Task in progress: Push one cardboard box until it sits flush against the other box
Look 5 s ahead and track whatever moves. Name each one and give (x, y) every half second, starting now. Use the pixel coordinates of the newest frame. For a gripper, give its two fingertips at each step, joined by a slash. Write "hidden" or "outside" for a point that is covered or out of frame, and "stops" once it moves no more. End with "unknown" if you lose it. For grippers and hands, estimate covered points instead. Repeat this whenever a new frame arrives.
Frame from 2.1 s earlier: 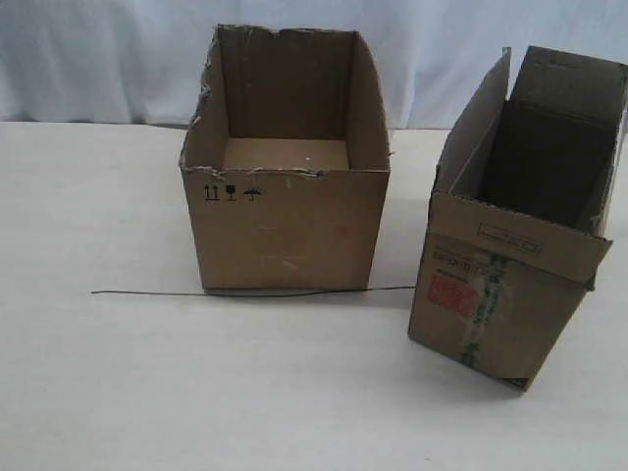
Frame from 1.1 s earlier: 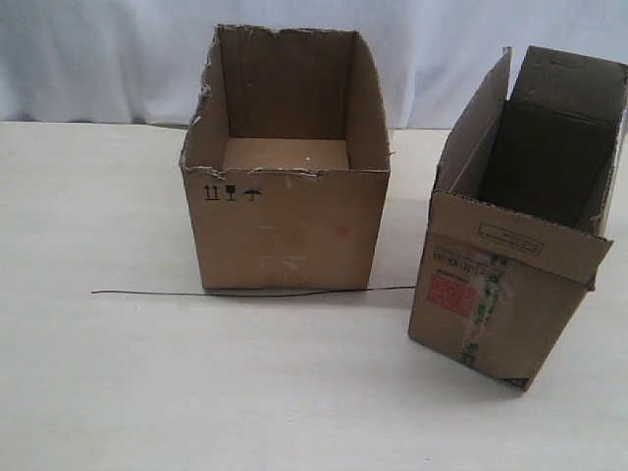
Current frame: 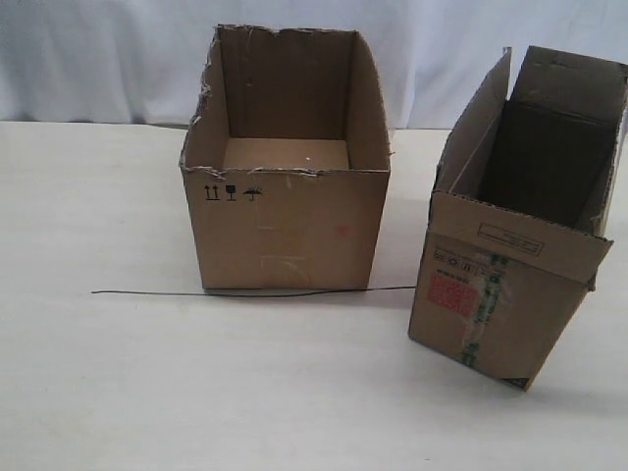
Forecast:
narrow cardboard box with green tape: (520, 221) (520, 221) (520, 221) (520, 221) (520, 220) (529, 216) (528, 211) (527, 210) (527, 210) (527, 210) (521, 197)
robot's right gripper: outside outside outside outside (598, 224)/(600, 228) (562, 218)/(563, 222) (540, 194)/(541, 198) outside outside outside (576, 300)/(581, 300)

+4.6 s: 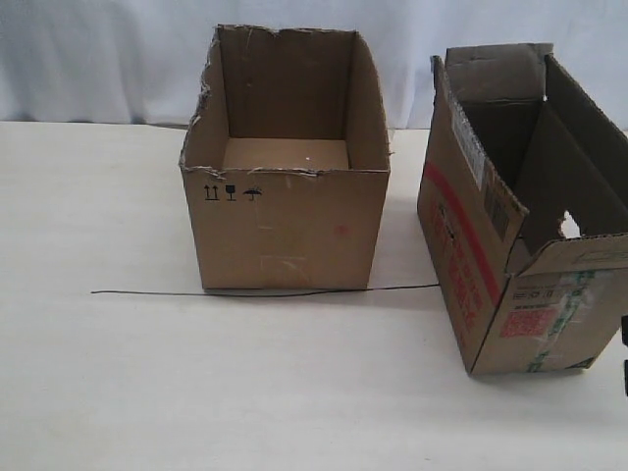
narrow cardboard box with green tape: (527, 210) (519, 193) (511, 177) (502, 160) (499, 155) (498, 154) (498, 154) (489, 153) (473, 151) (456, 149) (449, 148)
robot's right gripper: (616, 317)/(622, 317) (568, 295)/(573, 295) (542, 263)/(547, 263) (521, 236)/(526, 236) (512, 240)/(517, 240) outside outside (560, 199)/(561, 202) (492, 199)/(493, 202) (472, 187)/(473, 190) (460, 186)/(461, 189)

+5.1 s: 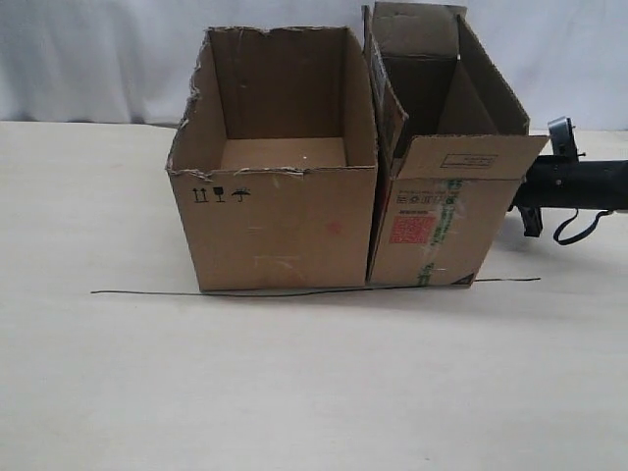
robot's right gripper: (456, 185)/(457, 188) (554, 140)/(555, 143) outside outside outside outside outside outside outside stops

